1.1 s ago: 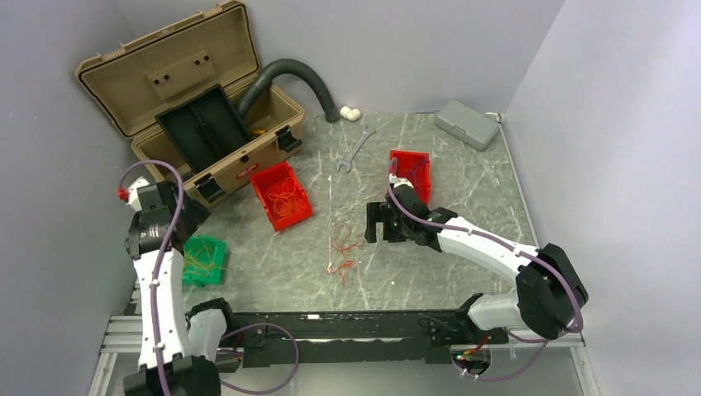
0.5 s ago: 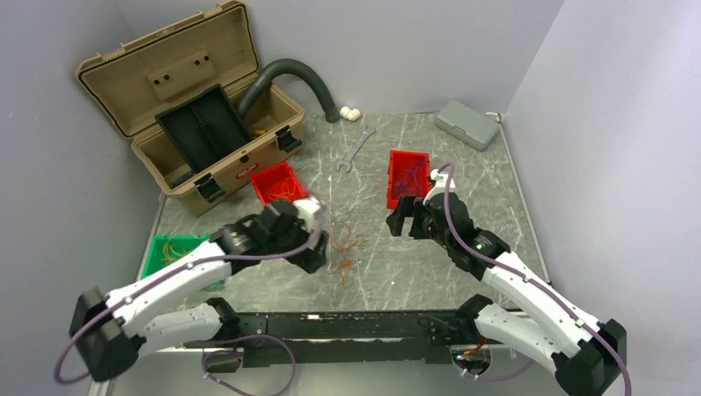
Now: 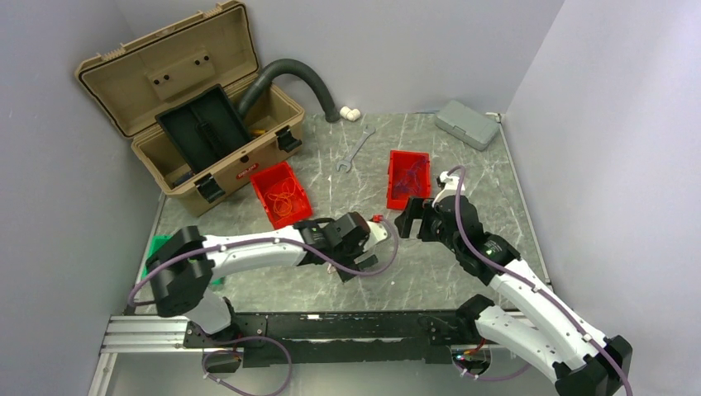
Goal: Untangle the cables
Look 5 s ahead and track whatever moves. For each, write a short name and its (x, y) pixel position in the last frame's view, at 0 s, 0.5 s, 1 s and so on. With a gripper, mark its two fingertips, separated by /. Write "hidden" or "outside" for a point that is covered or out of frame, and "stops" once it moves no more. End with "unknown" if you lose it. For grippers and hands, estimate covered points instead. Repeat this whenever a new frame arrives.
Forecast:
orange cable: (345, 253) (343, 249) hidden hidden (284, 201) (284, 201) (284, 201) hidden (284, 201) stops
robot's left gripper: (338, 241)/(353, 269) (335, 237)/(348, 261) (349, 249)/(349, 249) (318, 209)/(318, 209) (283, 194)/(283, 194) (288, 194)/(288, 194) (285, 190)/(299, 190) (269, 184)/(301, 185) (266, 200)/(298, 206) (251, 225)/(282, 228) (218, 203)/(252, 202)
robot's right gripper: (397, 220)/(427, 220) (402, 216)/(433, 217) (404, 213)/(435, 215) (404, 214)/(435, 215) (406, 211)/(436, 213) (409, 209)/(440, 211) (409, 211)/(440, 212) (408, 211)/(439, 213) (402, 217)/(431, 213) (430, 198)/(462, 202) (453, 198)/(483, 206)

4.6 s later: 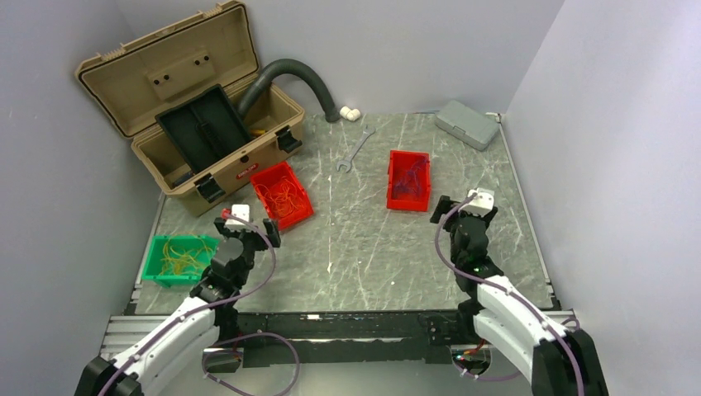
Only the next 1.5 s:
robot's left gripper: (244, 218)/(275, 219) (211, 205)/(244, 204) (211, 197)/(242, 197) (212, 198)/(243, 197)
robot's right gripper: (441, 200)/(472, 206) (455, 198)/(484, 206) (452, 192)/(482, 200) (452, 192)/(482, 199)

